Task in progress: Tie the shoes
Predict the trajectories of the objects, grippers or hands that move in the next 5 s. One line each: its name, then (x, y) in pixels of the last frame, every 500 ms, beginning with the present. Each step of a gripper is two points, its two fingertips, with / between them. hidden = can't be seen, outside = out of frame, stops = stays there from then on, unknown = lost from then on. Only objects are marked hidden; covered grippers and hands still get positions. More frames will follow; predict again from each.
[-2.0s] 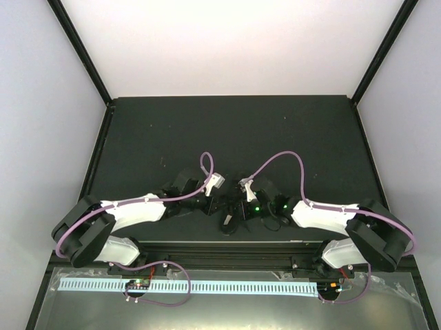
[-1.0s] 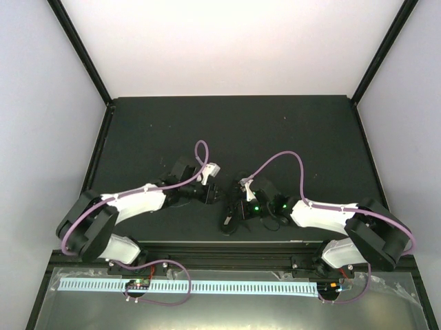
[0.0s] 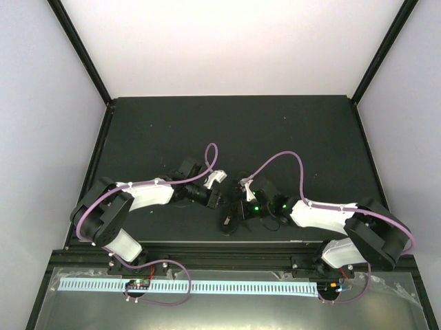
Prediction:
left gripper: (227, 201)/(226, 205) (228, 201)/(227, 205) (231, 203)/(229, 206) (233, 202)/(231, 205) (232, 202)/(230, 205) (231, 201)/(230, 205) (230, 200)/(229, 204) (227, 198)/(226, 201) (223, 197)/(222, 201) (219, 198)/(218, 201) (220, 198)/(218, 204)
right gripper: (234, 208)/(235, 212) (234, 208)/(235, 212) (234, 208)/(235, 212) (236, 208)/(236, 212) (239, 207)/(240, 212) (235, 210)/(236, 215) (232, 213)/(234, 217) (237, 213)/(238, 217) (241, 214)/(242, 218) (244, 216)/(245, 219) (245, 216)/(245, 219)

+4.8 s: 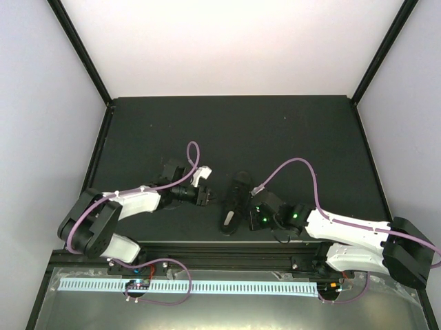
left gripper: (218, 195)/(216, 202) (224, 203)/(221, 209) (227, 206)/(225, 210) (222, 203)/(221, 207) (218, 200)/(217, 203) (216, 198)/(215, 201) (217, 198)/(217, 201) (218, 198)/(217, 201) (219, 198)/(218, 202) (224, 199)/(223, 203) (228, 199)/(227, 203)
right gripper: (245, 216)/(245, 219) (245, 216)/(245, 219) (245, 216)/(245, 219) (249, 214)/(250, 217) (252, 212)/(252, 216) (250, 211)/(251, 216) (253, 207)/(252, 215) (255, 201)/(254, 209) (252, 202)/(251, 207) (260, 200)/(259, 203) (269, 196)/(269, 199)

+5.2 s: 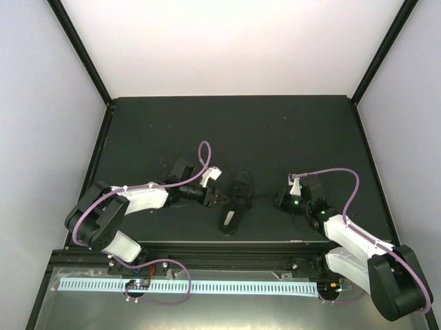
black shoelace: (243, 198) (243, 198) (243, 198) (240, 196) (239, 196) (238, 196) (238, 196) (236, 198) (235, 199) stops
left gripper: (229, 199)/(228, 202) (236, 196)/(234, 201) (237, 195)/(236, 198) (235, 189)/(234, 192) (230, 187)/(229, 190) (229, 187)/(228, 190) (227, 188)/(227, 190) (219, 188)/(219, 191) (212, 188)/(212, 191) (208, 186)/(208, 189) (206, 164)/(204, 169)
right gripper: (271, 195)/(271, 199) (271, 196)/(271, 199) (270, 193)/(269, 197) (261, 185)/(261, 193) (251, 203)/(252, 211) (248, 207)/(248, 212) (248, 209)/(249, 213) (250, 219)/(251, 222) (251, 221)/(251, 225) (250, 217)/(251, 221) (250, 185)/(250, 193)

